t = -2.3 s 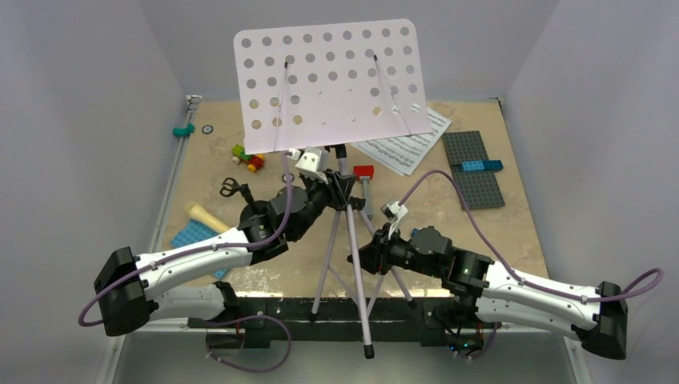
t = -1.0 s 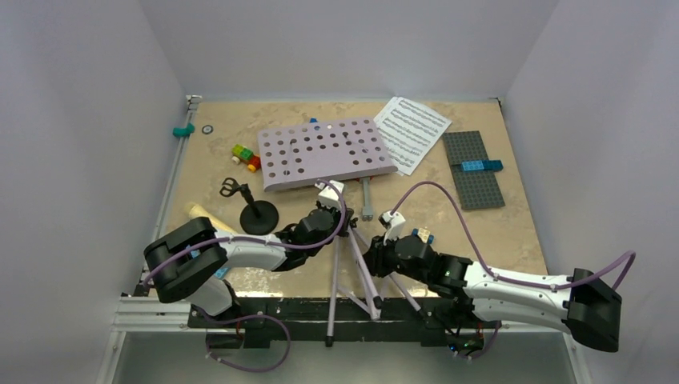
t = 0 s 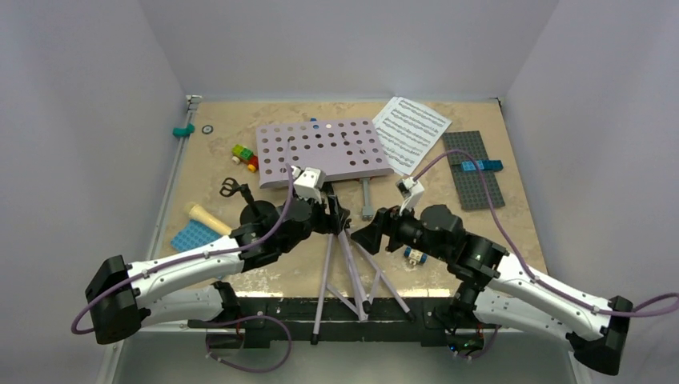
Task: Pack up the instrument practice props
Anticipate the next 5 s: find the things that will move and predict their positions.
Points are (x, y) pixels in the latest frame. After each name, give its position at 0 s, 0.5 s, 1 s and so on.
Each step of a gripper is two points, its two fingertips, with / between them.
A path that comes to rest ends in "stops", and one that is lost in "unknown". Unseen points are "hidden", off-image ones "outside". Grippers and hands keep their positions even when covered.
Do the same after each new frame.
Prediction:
lilac folding music stand: (330, 194) (329, 194) (329, 194) (328, 194) (318, 192) (312, 191) (320, 191) stops
robot's left gripper: (327, 206)/(348, 211) (317, 248)/(337, 251) (325, 261)/(335, 263) (329, 260)/(331, 260) (316, 255)/(318, 256) (309, 256)/(311, 256) (312, 253)/(316, 253) (312, 231)/(333, 235) (315, 229)/(327, 228) (320, 233)/(322, 231) (323, 231)/(323, 230)
robot's right gripper: (351, 235)/(371, 226) (343, 251)/(363, 242) (346, 259)/(352, 256) (346, 261)/(348, 260) (331, 259)/(334, 258) (326, 259)/(330, 258) (330, 253)/(342, 248) (350, 238)/(364, 232) (357, 241)/(369, 235) (356, 251)/(364, 244) (358, 251)/(364, 243)

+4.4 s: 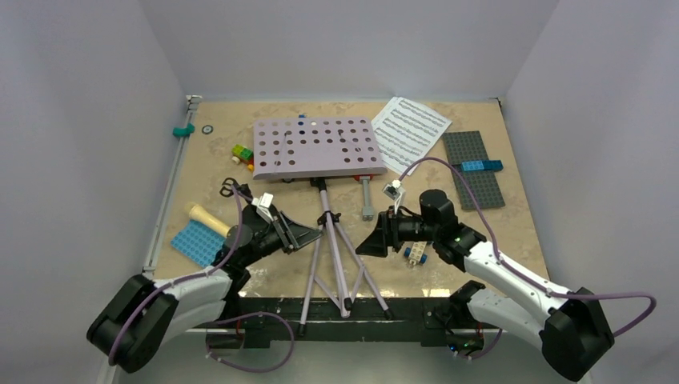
robot's left gripper: (319, 234)/(322, 231) (323, 231)/(324, 230) (323, 234)/(325, 232) (324, 226)/(333, 226) (307, 249)/(322, 247) (312, 264)/(322, 264) (325, 260)/(328, 260) (329, 259)/(332, 259) (333, 254)/(336, 254) (324, 249)/(335, 250) (323, 226)/(346, 224)
robot's right gripper: (356, 250)/(364, 243) (358, 251)/(364, 243) (359, 252)/(367, 244) (352, 245)/(365, 239) (336, 255)/(348, 249) (337, 264)/(341, 262) (337, 273)/(344, 270) (342, 276)/(344, 276) (331, 274)/(340, 273) (342, 257)/(361, 248) (339, 264)/(360, 257)

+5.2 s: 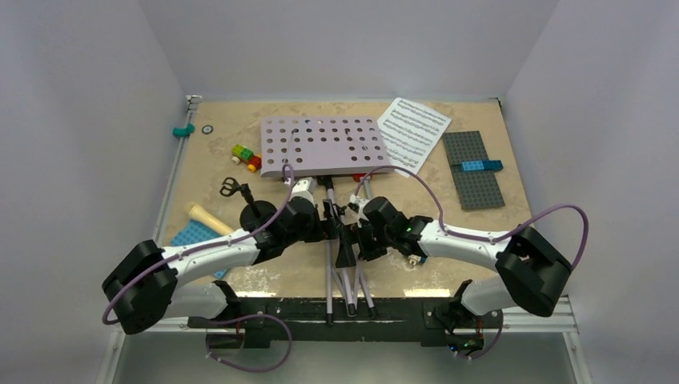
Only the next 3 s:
robot's left gripper: (319, 229)/(344, 227) (331, 234)/(346, 233) (334, 231)/(347, 230) (333, 232)/(349, 230) (322, 208)/(345, 208) (283, 208)/(313, 207) (271, 205)/(301, 203)
robot's right gripper: (337, 264)/(358, 257) (334, 264)/(354, 258) (333, 262)/(349, 258) (339, 264)/(360, 256) (362, 246)/(385, 234) (390, 227)/(415, 219) (400, 216)/(426, 214)

